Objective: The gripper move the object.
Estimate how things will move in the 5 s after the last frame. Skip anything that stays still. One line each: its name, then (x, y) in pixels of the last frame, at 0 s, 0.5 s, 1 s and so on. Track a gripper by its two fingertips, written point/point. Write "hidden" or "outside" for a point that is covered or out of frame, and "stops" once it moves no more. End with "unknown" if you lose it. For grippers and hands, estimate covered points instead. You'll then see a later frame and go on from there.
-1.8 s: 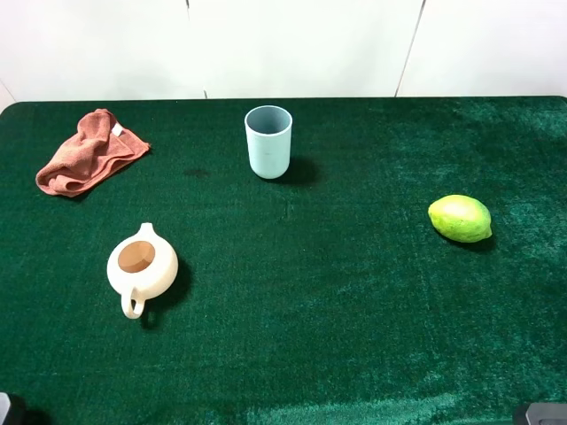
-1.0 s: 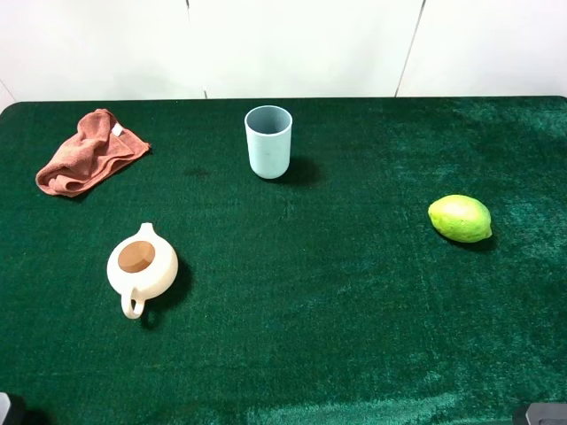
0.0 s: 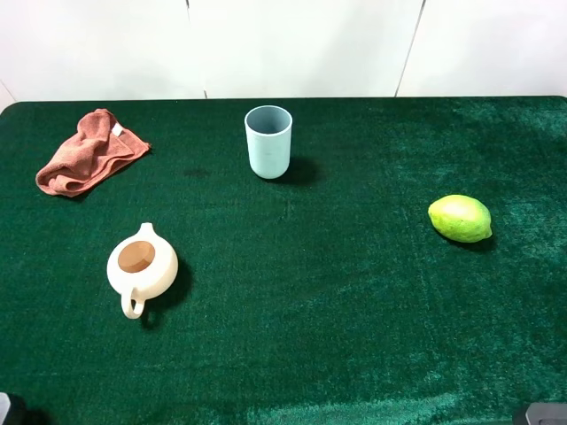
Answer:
green lemon: (460, 219) (460, 219) (460, 219) (460, 219) (460, 219) (460, 219) (460, 219) (464, 217) (467, 218) (470, 216) (461, 199)
black robot gripper: outside (524, 196)/(565, 152) (495, 219)/(544, 169) (479, 230)/(523, 179) (455, 224)/(492, 178) (443, 234)/(476, 188) (442, 237)/(473, 194) (446, 234)/(471, 200) (449, 235)/(472, 203) (451, 232)/(476, 200) (439, 213)/(470, 183)

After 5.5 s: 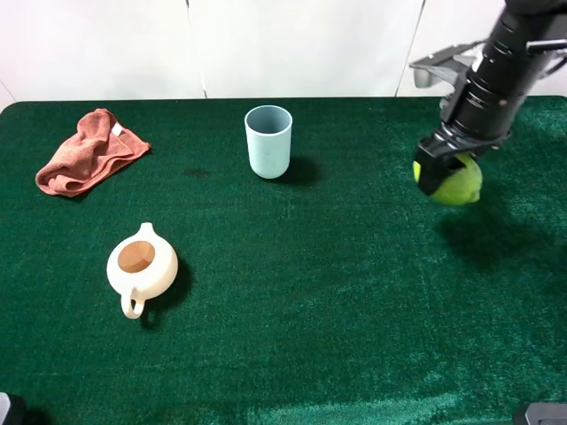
green lemon: (449, 178) (421, 146) (394, 141) (371, 141) (355, 146) (339, 152) (336, 154) stops
black robot gripper: (423, 191)/(462, 163) (392, 156)/(437, 137) (368, 150)/(412, 133) (348, 148)/(390, 134) (333, 153)/(374, 140) (318, 157)/(357, 145) (315, 159)/(354, 148) (313, 160)/(355, 149) (311, 158)/(359, 148) (314, 155)/(368, 144) (339, 138)/(400, 122)

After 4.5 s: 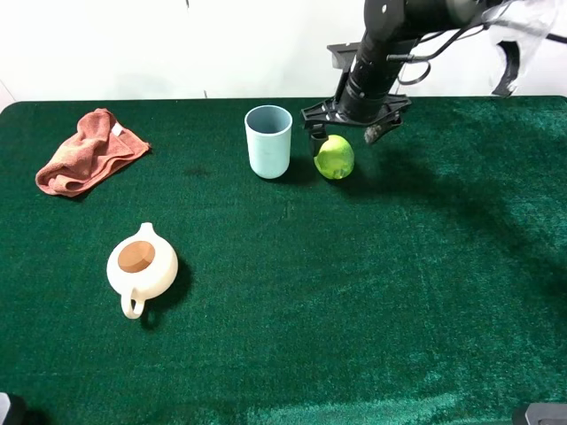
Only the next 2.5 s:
black robot gripper: (315, 155)/(369, 143) (340, 137)/(402, 121) (382, 104)/(460, 89) (492, 115)/(549, 96) outside outside

